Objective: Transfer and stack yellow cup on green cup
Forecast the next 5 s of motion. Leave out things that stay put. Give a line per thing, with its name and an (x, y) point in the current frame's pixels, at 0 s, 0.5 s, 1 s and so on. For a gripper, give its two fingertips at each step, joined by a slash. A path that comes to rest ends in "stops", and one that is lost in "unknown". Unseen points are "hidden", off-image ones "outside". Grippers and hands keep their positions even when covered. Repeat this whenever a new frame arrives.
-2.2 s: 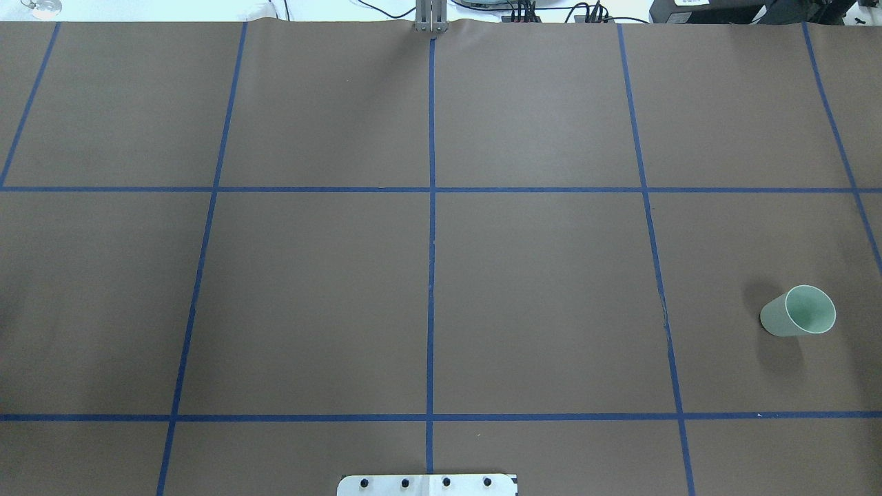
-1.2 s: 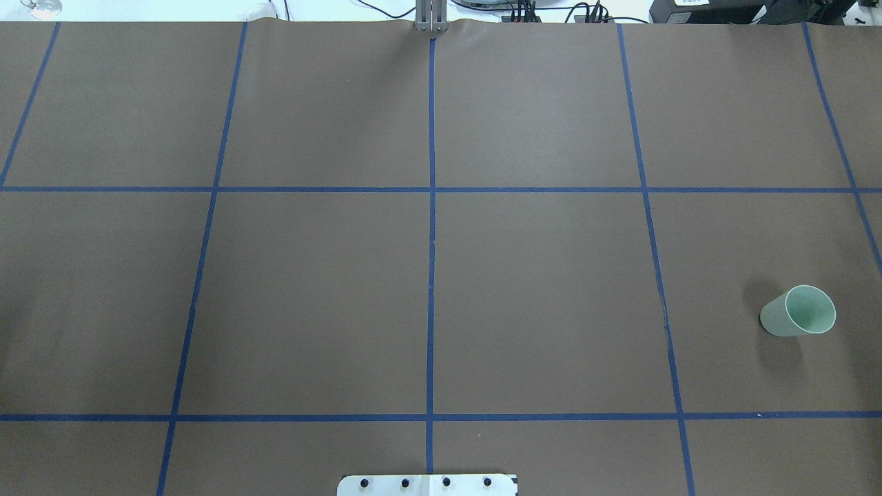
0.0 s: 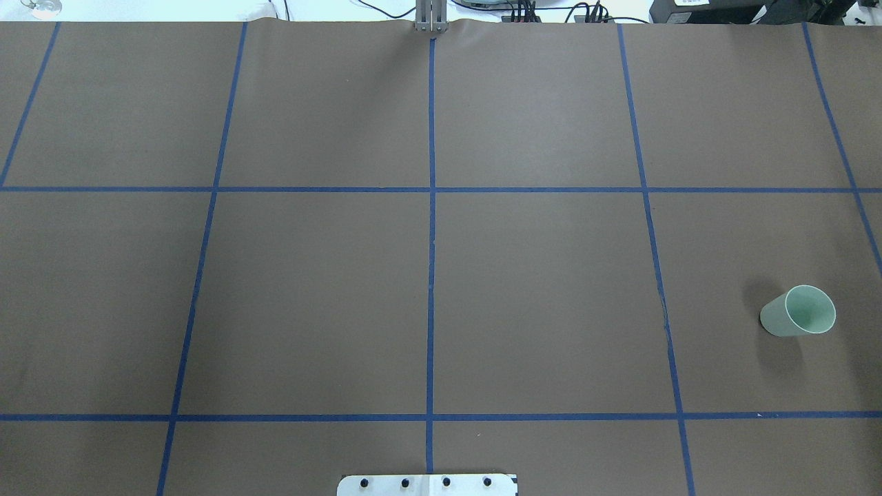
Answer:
yellow cup: hidden hidden hidden hidden hidden (1, 230) (51, 227) (227, 207) (331, 196) (375, 192) (411, 193)
robot's left gripper: outside outside outside outside outside outside (135, 204)/(135, 244) (294, 193)/(293, 234) (380, 170)/(387, 214) (418, 172)/(423, 216) (424, 180)/(428, 223)
robot's right gripper: outside outside outside outside outside outside outside outside (836, 122)/(876, 131) (670, 109)/(715, 123) (513, 147)/(566, 160)

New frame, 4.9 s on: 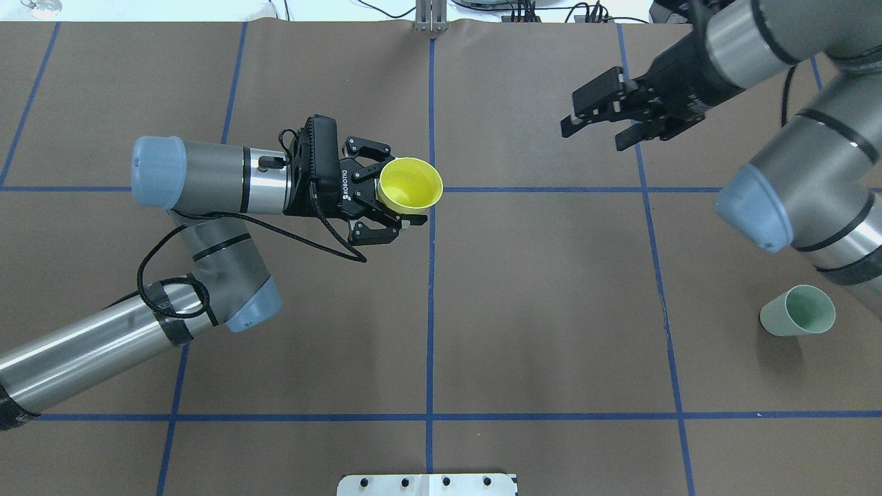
yellow cup: (409, 189) (414, 206) (411, 215) (410, 216) (410, 217) (409, 217) (409, 216) (408, 217) stops
robot's left gripper: (423, 177)/(427, 220) (429, 193)/(433, 237) (426, 201)/(428, 246) (421, 207)/(422, 252) (425, 205)/(426, 249) (426, 203)/(429, 247) (427, 202)/(429, 246) (425, 203)/(428, 247) stops
robot's right gripper: (540, 140)/(591, 152) (443, 168)/(500, 181) (416, 187)/(473, 200) (418, 191)/(475, 203) (417, 203)/(475, 215) (414, 219)/(472, 229) (415, 227)/(465, 234) (419, 233)/(448, 236) stops

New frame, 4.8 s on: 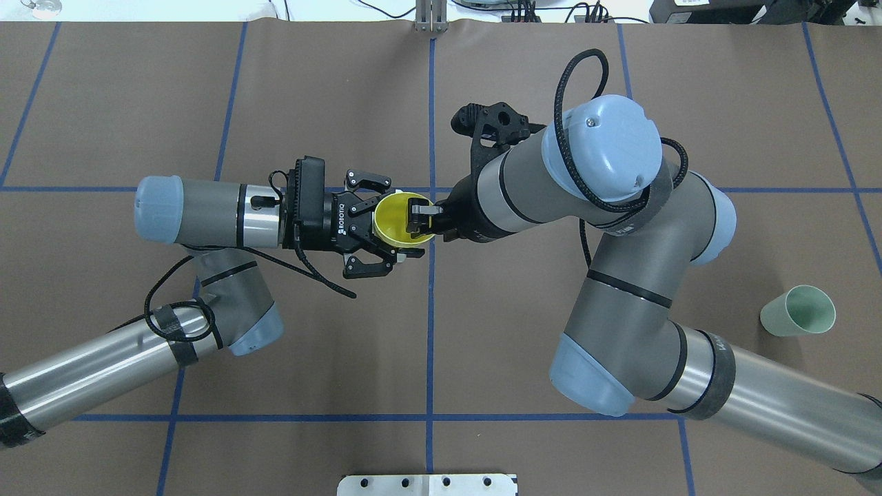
yellow cup: (404, 222) (403, 222) (405, 221) (415, 216) (440, 200) (509, 158) (623, 117) (706, 118) (737, 136) (763, 151) (844, 175)
robot's left gripper: (423, 207)/(424, 251) (423, 208)/(424, 252) (421, 205)/(422, 261) (418, 198)/(421, 258) (418, 187)/(424, 246) (414, 177)/(424, 235) (394, 149)/(410, 205) (348, 107)/(373, 162) (239, 83)/(277, 134) (99, 95)/(148, 142) outside/(24, 163)
robot's right gripper: (413, 232)/(444, 235) (416, 232)/(432, 234) (417, 228)/(428, 229) (437, 221)/(439, 222) (461, 208)/(464, 209) (528, 165)/(530, 166) (647, 120)/(649, 120) (733, 116)/(735, 116) (761, 135)/(763, 135) (796, 153)/(799, 153) outside

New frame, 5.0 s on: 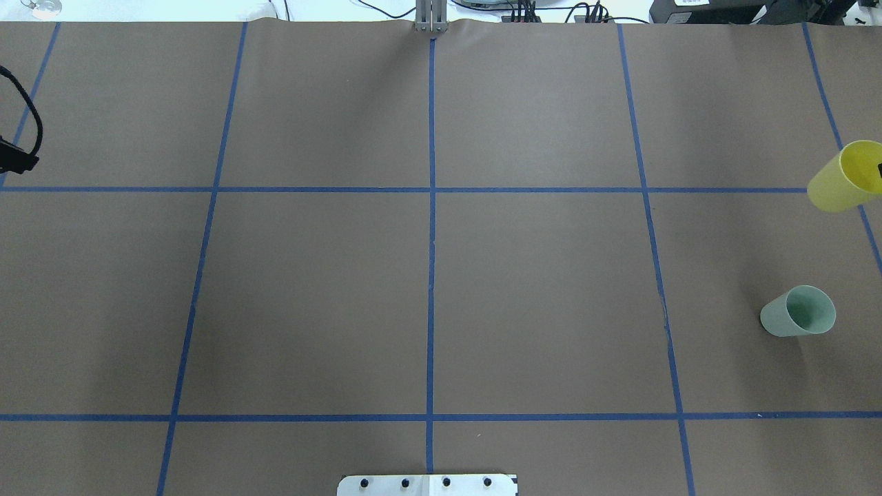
yellow cup: (849, 176) (854, 201) (860, 225) (859, 252) (843, 283) (839, 291) (834, 298) (823, 302) (813, 307) stops
robot's left gripper: outside/(18, 165) outside outside outside stops
robot's right gripper: outside outside outside outside (872, 282)/(874, 282) (865, 292)/(867, 292) (860, 295)/(863, 295) (844, 290)/(878, 289) (874, 250)/outside outside outside

